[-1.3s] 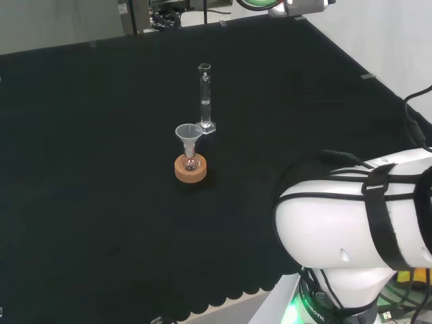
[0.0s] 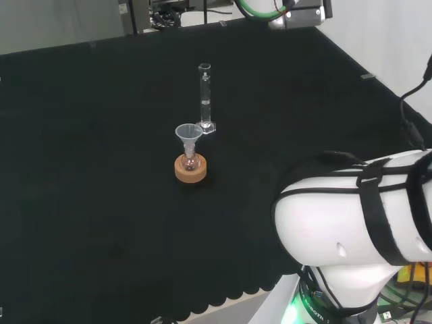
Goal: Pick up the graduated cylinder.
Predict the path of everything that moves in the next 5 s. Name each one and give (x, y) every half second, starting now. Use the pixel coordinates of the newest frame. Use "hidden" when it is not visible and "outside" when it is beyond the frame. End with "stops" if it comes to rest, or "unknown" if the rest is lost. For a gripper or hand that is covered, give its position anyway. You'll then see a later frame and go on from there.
robot's hand: outside outside (231, 26) (228, 34) (219, 52) (223, 66) (219, 75) (218, 87) (210, 86) (207, 90) (202, 95)

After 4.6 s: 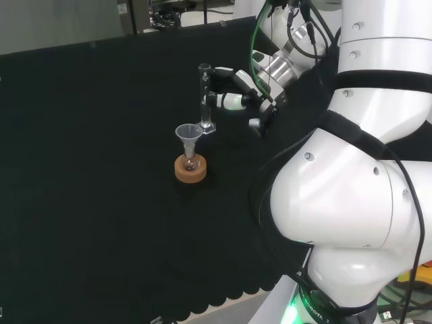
robot's hand: (205, 92) (201, 96) (200, 97) (196, 97) (196, 96) (194, 98) (193, 98) (195, 99) (202, 96) stops

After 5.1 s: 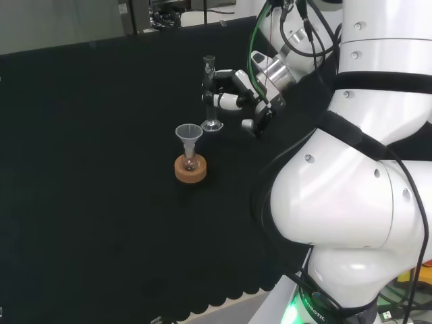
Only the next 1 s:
clear graduated cylinder: (211, 95) (217, 83) (225, 84)
robot's hand: (206, 98) (212, 87) (220, 88)

